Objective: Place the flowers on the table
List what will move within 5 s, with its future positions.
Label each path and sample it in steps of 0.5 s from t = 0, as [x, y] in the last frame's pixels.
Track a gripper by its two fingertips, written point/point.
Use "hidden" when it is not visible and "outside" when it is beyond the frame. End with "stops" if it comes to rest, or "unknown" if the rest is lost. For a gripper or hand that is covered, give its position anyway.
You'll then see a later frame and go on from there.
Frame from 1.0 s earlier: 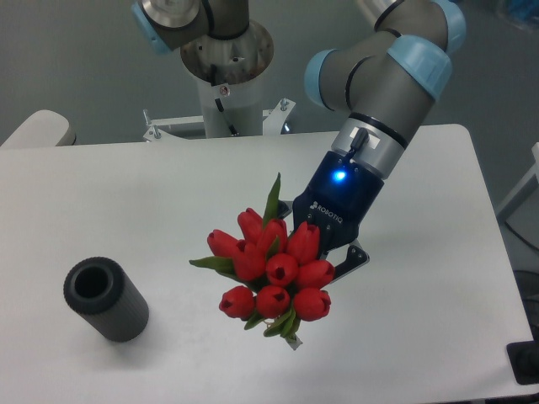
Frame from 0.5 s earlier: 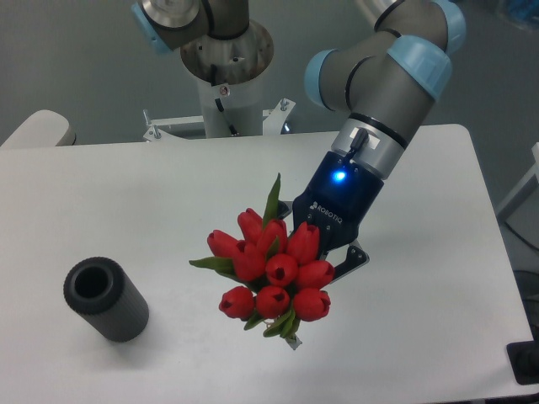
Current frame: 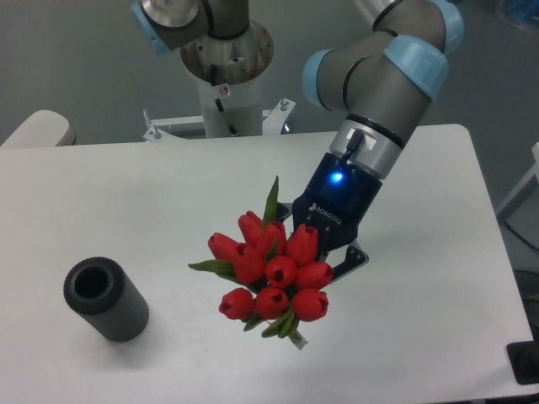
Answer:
red tulip bouquet: [270, 273] [269, 276] [273, 266] [277, 256] [266, 250] [253, 251] [244, 258] [246, 268] stops
gripper: [288, 306]/[267, 292] [298, 296]/[282, 286] [297, 276]/[285, 268] [309, 259]/[300, 251] [292, 248]/[285, 239] [270, 252]/[265, 243] [263, 257]/[257, 246] [272, 275]/[253, 242] [282, 287]/[259, 252] [282, 302]/[248, 263] [316, 294]/[279, 252]

